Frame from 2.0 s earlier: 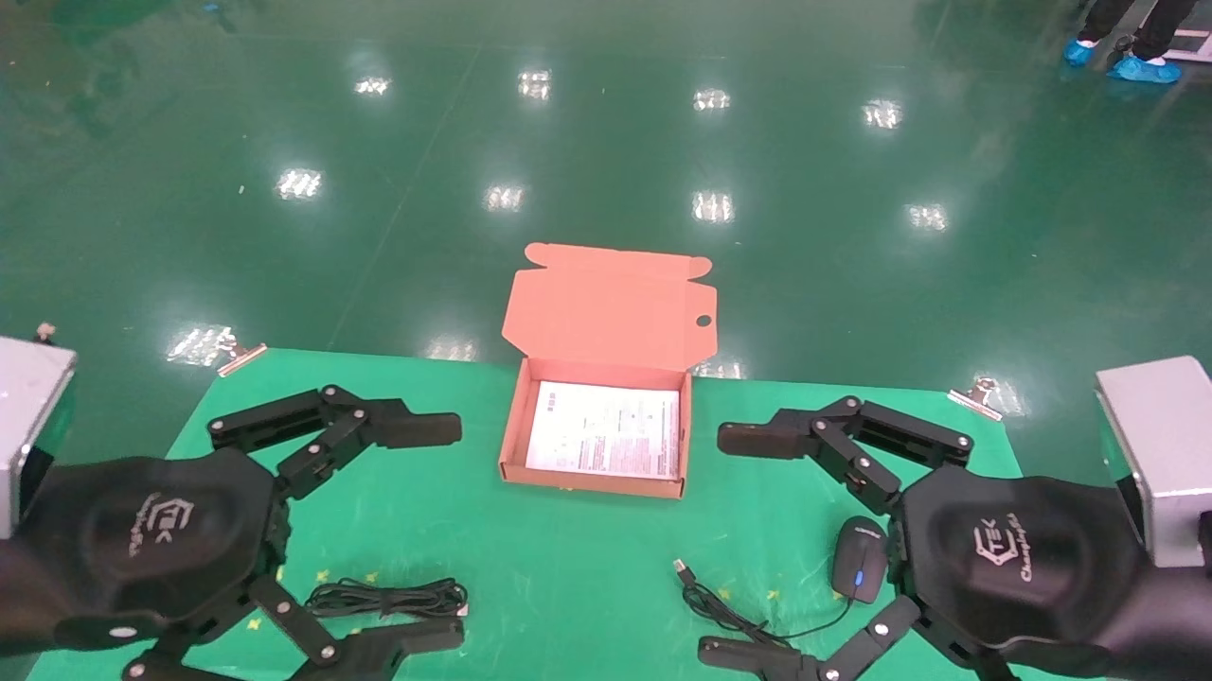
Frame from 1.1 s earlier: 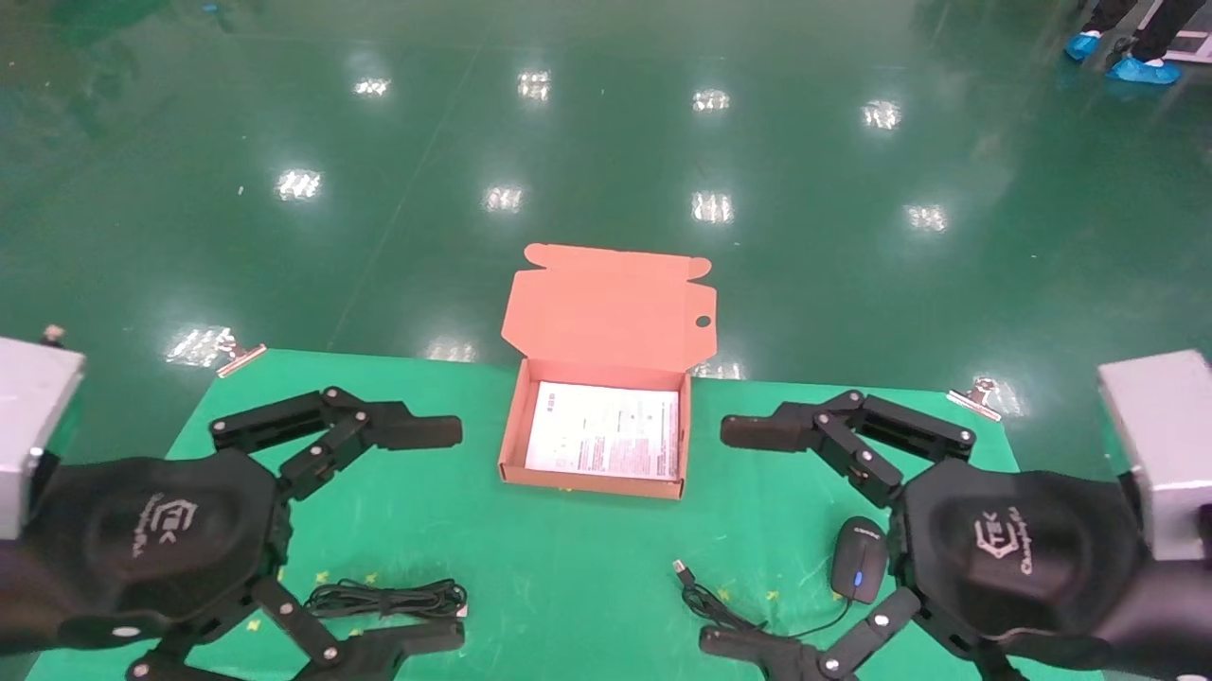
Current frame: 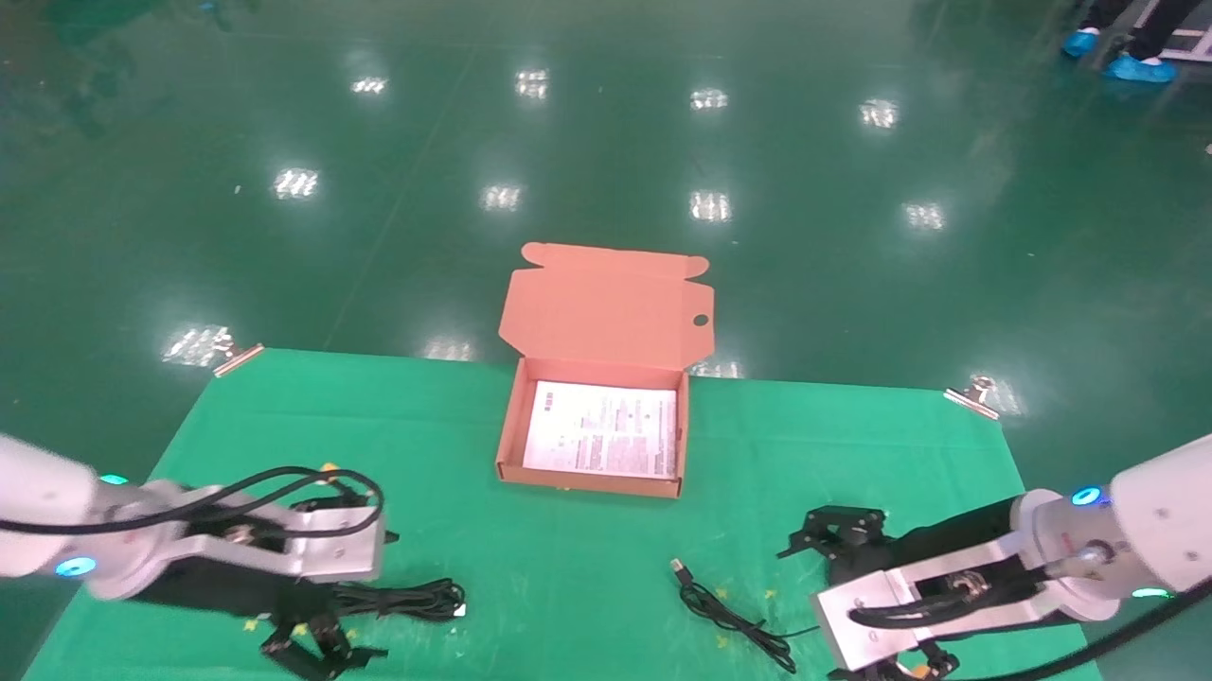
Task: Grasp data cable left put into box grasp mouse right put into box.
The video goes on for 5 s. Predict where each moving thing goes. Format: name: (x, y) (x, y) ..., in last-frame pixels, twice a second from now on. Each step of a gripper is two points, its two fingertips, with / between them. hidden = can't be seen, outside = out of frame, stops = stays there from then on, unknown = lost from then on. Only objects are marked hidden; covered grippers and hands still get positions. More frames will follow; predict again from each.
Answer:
black coiled data cable: (386, 600) (386, 600) (386, 600) (386, 600) (388, 598) (390, 595) (392, 592) (392, 565) (392, 539) (410, 458) (432, 363)
black wired mouse: (858, 560) (858, 560) (858, 560) (858, 560) (858, 560) (858, 560) (858, 560) (857, 558) (856, 557) (799, 469) (727, 359)
robot's left gripper: (387, 652)/(401, 559) (356, 634)/(365, 555) (370, 635)/(366, 563) (378, 643)/(372, 572) (380, 638)/(376, 577) (383, 623)/(381, 592) (384, 613)/(383, 602) (384, 611)/(383, 602) (379, 564)/(379, 555) (376, 464)/(376, 456) (410, 375)/(409, 366)
robot's right gripper: (830, 676)/(789, 579) (817, 660)/(786, 575) (775, 664)/(760, 582) outside/(754, 601) (762, 675)/(752, 607) (755, 657)/(750, 624) (752, 645)/(751, 636) (752, 630)/(752, 626) (775, 557)/(775, 553) (819, 424)/(819, 420) (751, 247)/(752, 242)

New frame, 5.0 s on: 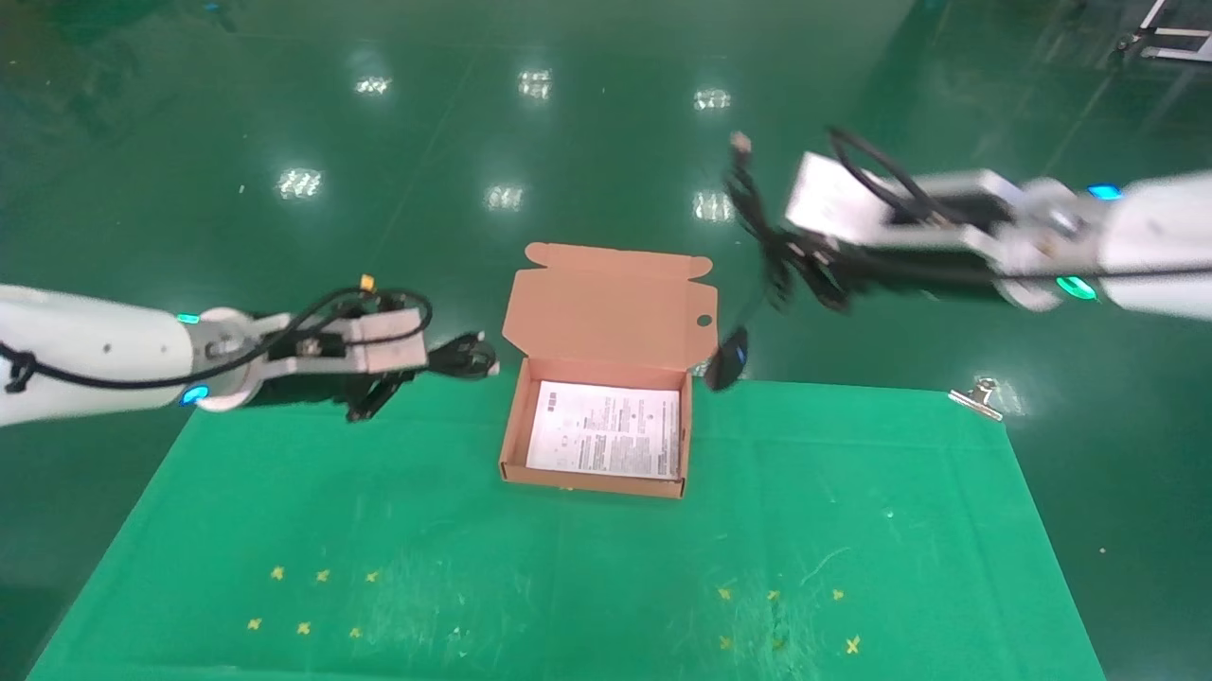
black coiled data cable: (432, 363) (417, 327) (403, 291) (385, 288) (367, 293) (348, 298) (413, 325) (499, 357) (578, 389) (598, 399) (589, 399)
black wired mouse: (727, 359) (676, 359) (624, 358) (600, 383) (584, 415) (568, 448) stops
robot's left gripper: (410, 375)/(409, 366) (412, 301)/(410, 293) (377, 298)/(375, 290) (317, 314)/(314, 306) (312, 316)/(310, 308) (312, 316)/(310, 308) (334, 327)/(332, 319) (462, 368)/(461, 361) (562, 403)/(561, 396) (585, 414)/(584, 405) (584, 350)/(579, 324)
robot's right gripper: (751, 247)/(752, 242) (627, 184)/(628, 179) (591, 224)/(592, 220) (577, 291)/(578, 288) (611, 383)/(612, 379) (599, 405)/(600, 402) (606, 416)/(607, 410) (699, 361)/(704, 337) (794, 360)/(810, 302) (814, 373)/(834, 298) (817, 311)/(834, 226)

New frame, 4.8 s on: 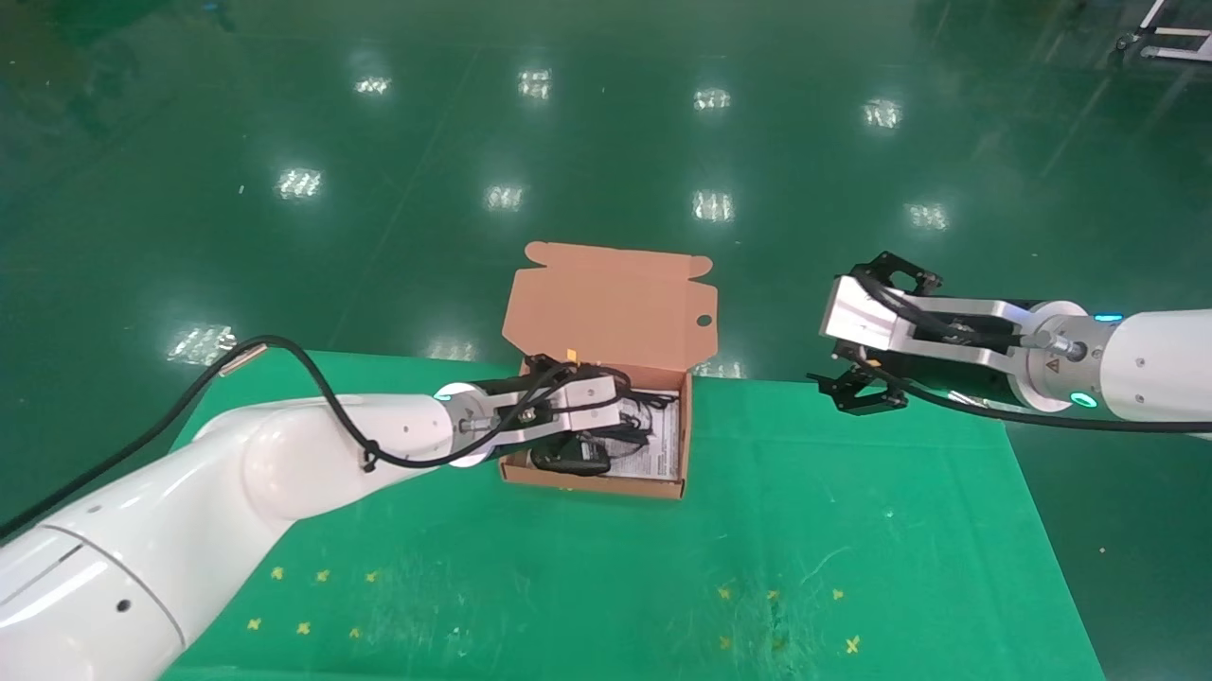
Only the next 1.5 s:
robot's left gripper: (584, 383)/(582, 366) (578, 350)/(565, 304) (573, 409)/(546, 345) unknown
robot's right gripper: (814, 343)/(834, 263) (810, 314)/(825, 227) (766, 406)/(785, 320) unknown

